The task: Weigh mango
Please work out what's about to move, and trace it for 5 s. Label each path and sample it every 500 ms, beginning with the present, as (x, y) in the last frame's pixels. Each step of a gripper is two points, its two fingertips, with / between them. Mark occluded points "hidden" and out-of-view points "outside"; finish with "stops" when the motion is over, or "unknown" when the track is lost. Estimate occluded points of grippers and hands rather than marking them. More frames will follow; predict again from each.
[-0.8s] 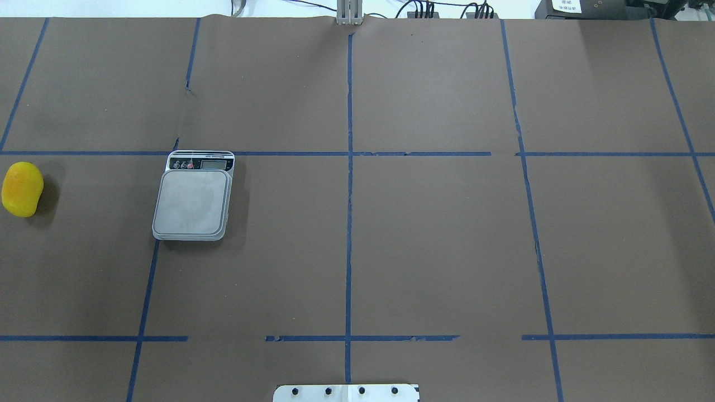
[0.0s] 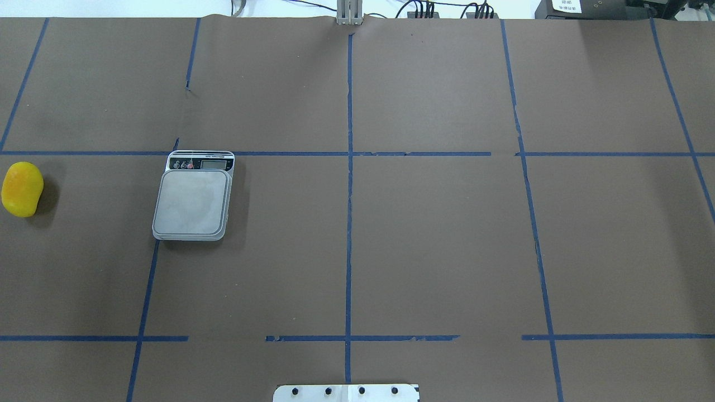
yellow mango: (22, 189) (22, 189) (22, 189) (22, 189) (22, 189) (22, 189) (24, 189) (41, 180) (90, 186) (156, 205) (180, 208)
black robot gripper: outside outside outside outside outside (37, 182)/(1, 185) (41, 188)/(3, 190) (61, 181)/(20, 181) (110, 187)/(69, 186) (175, 205)/(136, 205) (199, 208)/(162, 208)

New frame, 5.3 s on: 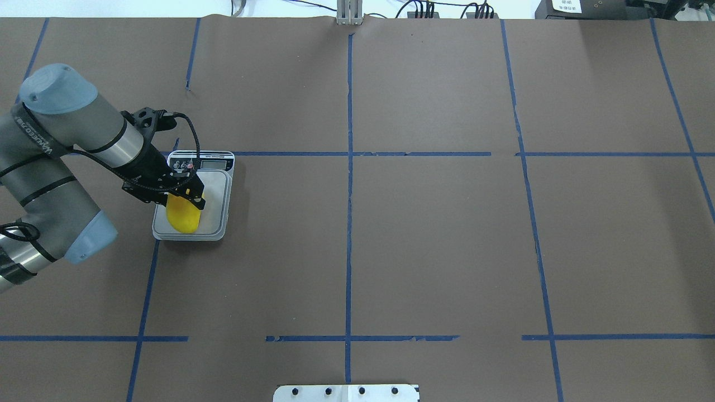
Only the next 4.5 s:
black robot gripper: (203, 205)/(166, 204) (202, 198)/(164, 198) (172, 187)/(133, 188) (139, 174)/(99, 178) (121, 168)/(79, 172) outside outside outside outside outside

